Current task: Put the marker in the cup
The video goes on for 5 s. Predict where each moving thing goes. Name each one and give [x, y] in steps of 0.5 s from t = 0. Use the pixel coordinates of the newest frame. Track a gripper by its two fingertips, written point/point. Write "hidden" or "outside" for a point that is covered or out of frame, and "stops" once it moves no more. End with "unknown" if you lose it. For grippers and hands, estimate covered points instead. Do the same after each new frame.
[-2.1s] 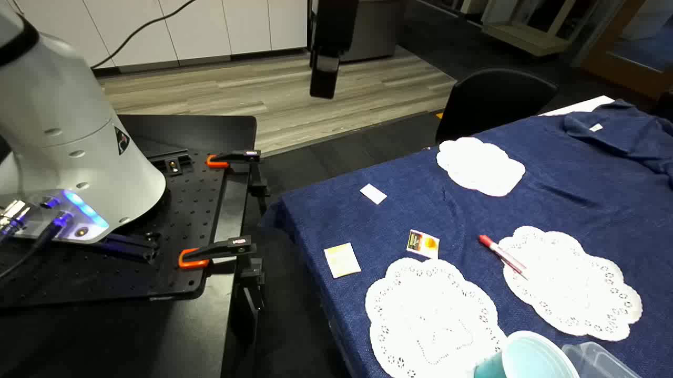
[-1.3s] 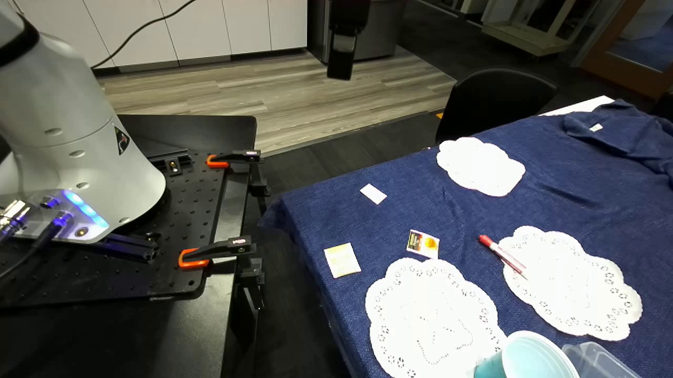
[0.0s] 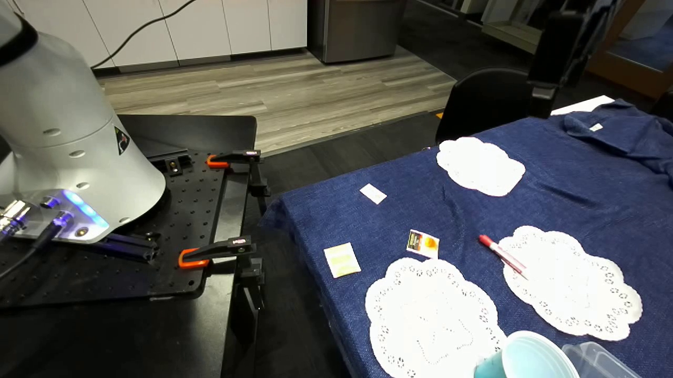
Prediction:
gripper: [543, 116]/[567, 87] [504, 167]/[528, 144] [508, 168]/[532, 144] [511, 192]/[537, 169] [527, 222]/[551, 199] [522, 237]/[543, 213] [514, 245]/[535, 223] [507, 256]/[527, 236] [504, 263]/[524, 243] [506, 262]/[515, 252] [517, 257]/[521, 253]

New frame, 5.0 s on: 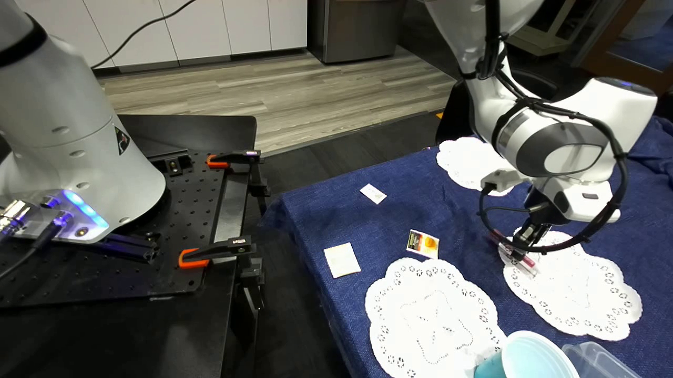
red and white marker: [515, 254] [517, 220] [518, 185] [489, 154] [459, 131] [443, 127] [446, 132] [460, 146] [479, 163] [517, 185] [567, 199]
gripper: [517, 257]/[521, 253] [530, 224]/[533, 219] [524, 192]/[526, 186] [496, 163]/[496, 155] [467, 141]/[464, 134] [452, 137]/[448, 129] [454, 142]/[451, 135] [468, 156]/[469, 151] [480, 168]/[486, 165] [509, 189]/[519, 189] [557, 202]/[574, 204]

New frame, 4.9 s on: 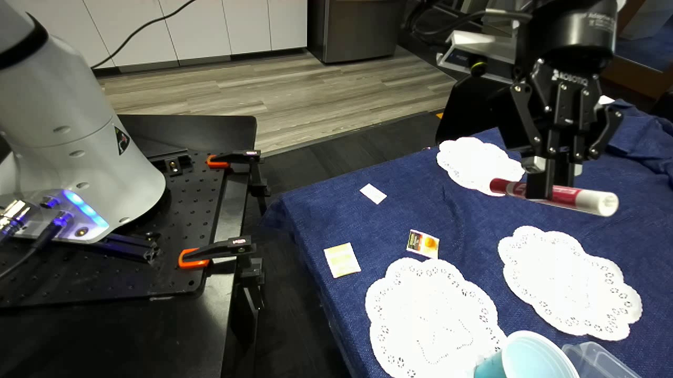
red and white marker: [553, 195] [603, 209] [618, 227] [640, 283] [628, 325] [615, 358] [602, 377] [603, 377] [601, 377] hidden hidden
gripper: [542, 198]/[557, 200] [595, 214]/[614, 217] [599, 232]/[620, 234] [630, 286]/[650, 288] [620, 331]/[639, 332] [600, 359]/[617, 362] outside outside outside [578, 376]/outside [550, 371]/outside

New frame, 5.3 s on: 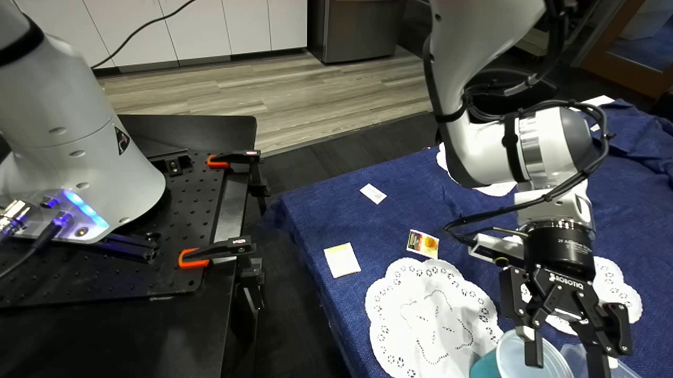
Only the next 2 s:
gripper: [538, 366]/outside [547, 341]/[641, 372] [566, 293]/outside [566, 197]/outside [595, 81]/outside

